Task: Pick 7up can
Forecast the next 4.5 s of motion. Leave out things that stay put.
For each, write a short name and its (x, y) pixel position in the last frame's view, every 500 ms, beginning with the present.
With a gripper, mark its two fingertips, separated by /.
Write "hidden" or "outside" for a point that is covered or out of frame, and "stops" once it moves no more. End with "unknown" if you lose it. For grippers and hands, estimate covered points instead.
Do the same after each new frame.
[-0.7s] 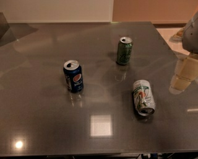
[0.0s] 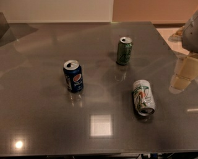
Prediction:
white 7up can: (144, 98) (144, 98) (144, 98) (144, 98) (144, 98) (144, 98) (144, 98) (144, 98) (144, 96) (141, 89)
robot gripper: (169, 39)/(173, 92) (154, 46)/(171, 97) (140, 53)/(169, 102) (127, 63)/(169, 107) (123, 77)/(171, 111) (121, 87)/(174, 111) (122, 90)/(171, 107) (127, 94)/(162, 104) (130, 94)/(155, 100) (129, 87)/(152, 95)

